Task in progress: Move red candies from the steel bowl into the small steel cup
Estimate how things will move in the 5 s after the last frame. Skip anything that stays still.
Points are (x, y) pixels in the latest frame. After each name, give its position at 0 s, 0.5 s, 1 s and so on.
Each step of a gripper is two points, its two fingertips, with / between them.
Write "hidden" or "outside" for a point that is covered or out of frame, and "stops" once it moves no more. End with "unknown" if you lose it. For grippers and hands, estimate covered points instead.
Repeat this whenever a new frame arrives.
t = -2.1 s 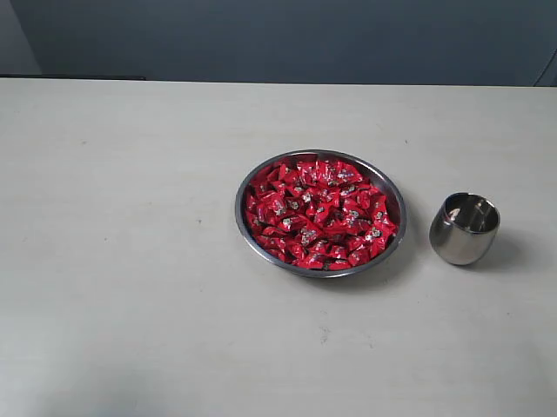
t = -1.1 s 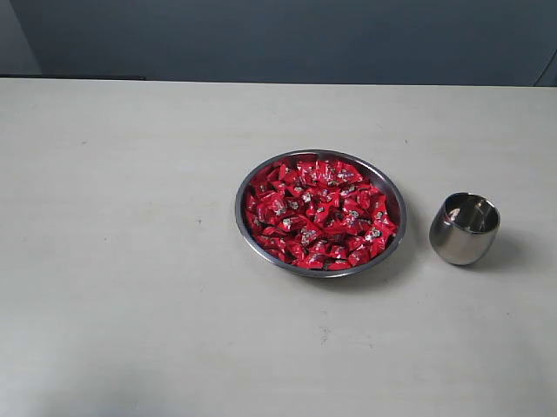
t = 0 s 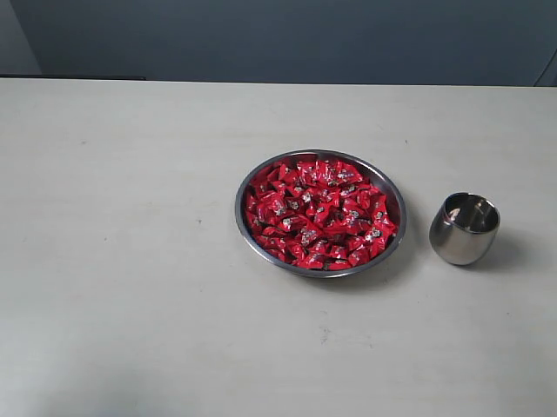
red wrapped candy: (352, 208) (352, 208) (352, 208) (352, 208) (352, 208) (352, 208) (351, 208) (351, 213) (353, 219) (357, 210) (377, 162)
robot's right gripper: outside outside outside outside (321, 164)/(336, 158) (348, 204)/(373, 203) (335, 205)/(361, 206) (334, 228)/(359, 227) (338, 234)/(359, 233) (345, 230)/(360, 229) (347, 196)/(363, 194)

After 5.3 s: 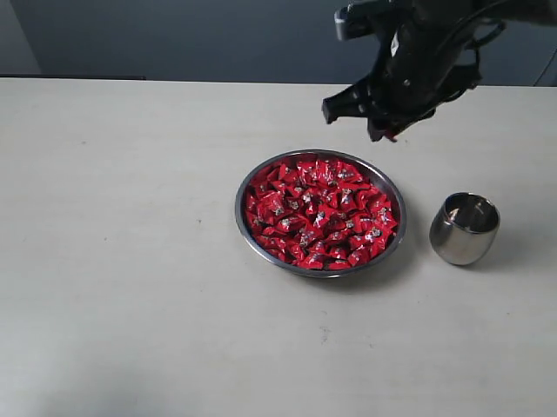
red wrapped candy: (389, 133) (482, 179) hidden hidden (474, 222) hidden hidden hidden hidden hidden hidden
robot's right gripper: (370, 138)/(387, 133) (478, 156)/(499, 151) (467, 201)/(486, 197) (464, 212)/(481, 207) (459, 216)/(491, 207) (448, 176)/(482, 170) (354, 144)/(381, 142) (334, 168)/(360, 166) (334, 196)/(358, 194) (332, 203)/(356, 201) (332, 206)/(357, 204)

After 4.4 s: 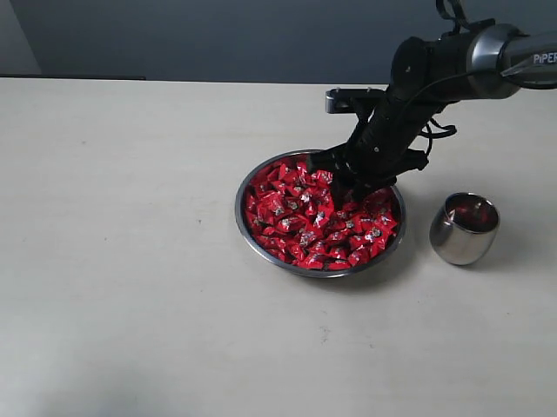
red wrapped candy: (350, 201) (350, 203) (387, 183) (425, 162) (458, 165) (473, 194) (468, 213) (463, 228) stops
robot's right gripper: (332, 199)/(357, 197) (332, 206)/(356, 205) (345, 202)/(346, 202) (355, 146)/(355, 146) (480, 165)/(480, 164) (473, 189)/(474, 189) (466, 197)/(480, 195) (429, 165)/(459, 164) (340, 113)/(364, 109) (320, 168)/(340, 163) (313, 177)/(333, 172)

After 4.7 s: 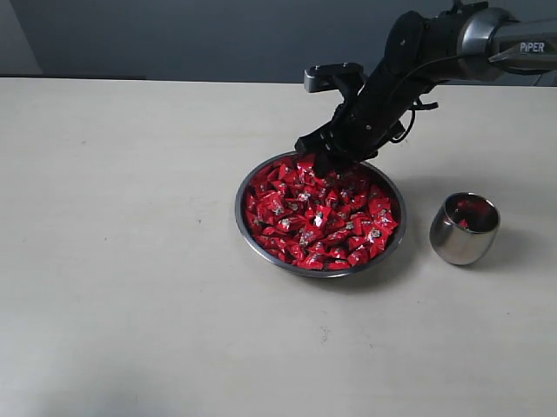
red wrapped candy: (326, 175) (326, 175) (326, 175) (375, 180) (424, 186) (473, 191) (471, 201) (464, 209) (464, 221) (466, 228) (466, 228)
robot's right gripper: (315, 174)/(335, 169) (319, 181)/(328, 178) (326, 177)/(326, 177) (333, 148)/(333, 148) (417, 120)/(417, 120) (478, 191)/(479, 191) (474, 203)/(474, 203) (460, 204)/(491, 203) (469, 207)/(501, 206) (473, 198)/(506, 197) (388, 114)/(416, 116)

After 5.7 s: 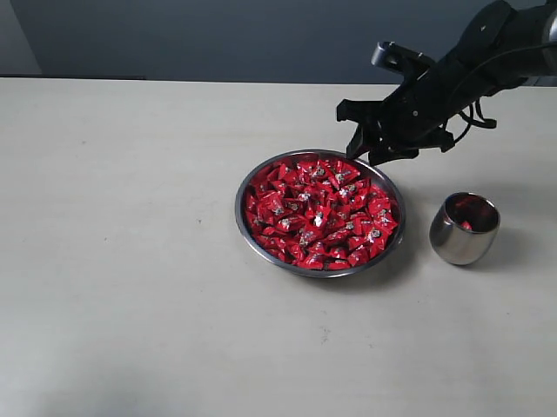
red wrapped candy: (345, 175) (345, 175) (344, 175) (341, 179) (337, 183) (335, 187) (332, 191) (328, 188) (363, 140) (455, 130) (491, 163)
robot's right gripper: (347, 154)/(370, 160) (343, 163)/(365, 168) (339, 169)/(361, 172) (338, 171)/(360, 174) (324, 167)/(342, 169) (333, 177)/(339, 177) (324, 188)/(342, 190) (319, 188)/(319, 188) (352, 149)/(353, 149) (470, 90)/(470, 90) (485, 190)/(485, 190)

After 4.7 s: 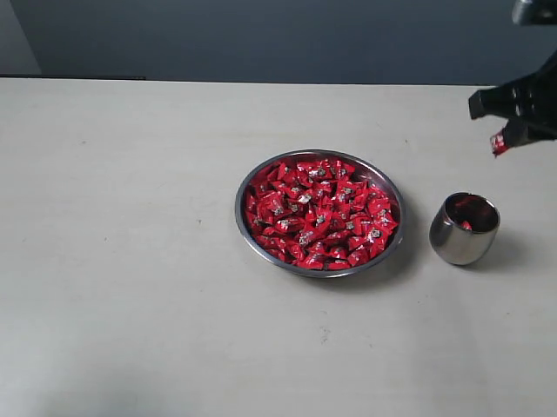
red wrapped candy: (500, 142) (485, 177) (470, 212) (468, 220) stops
red wrapped candy: (323, 217) (323, 217) (323, 217) (323, 217) (323, 217) (323, 219) (324, 221) (325, 222) (343, 188) (365, 145) (411, 127)
robot's right gripper: (508, 135)/(508, 135) (478, 198)/(478, 198) (485, 200)/(487, 200) (457, 193)/(489, 192) (324, 184)/(350, 181) (316, 209)/(340, 206) (311, 222)/(335, 218) (324, 219)/(324, 219) (328, 185)/(328, 185) (354, 134)/(354, 134) (414, 113)/(414, 112)

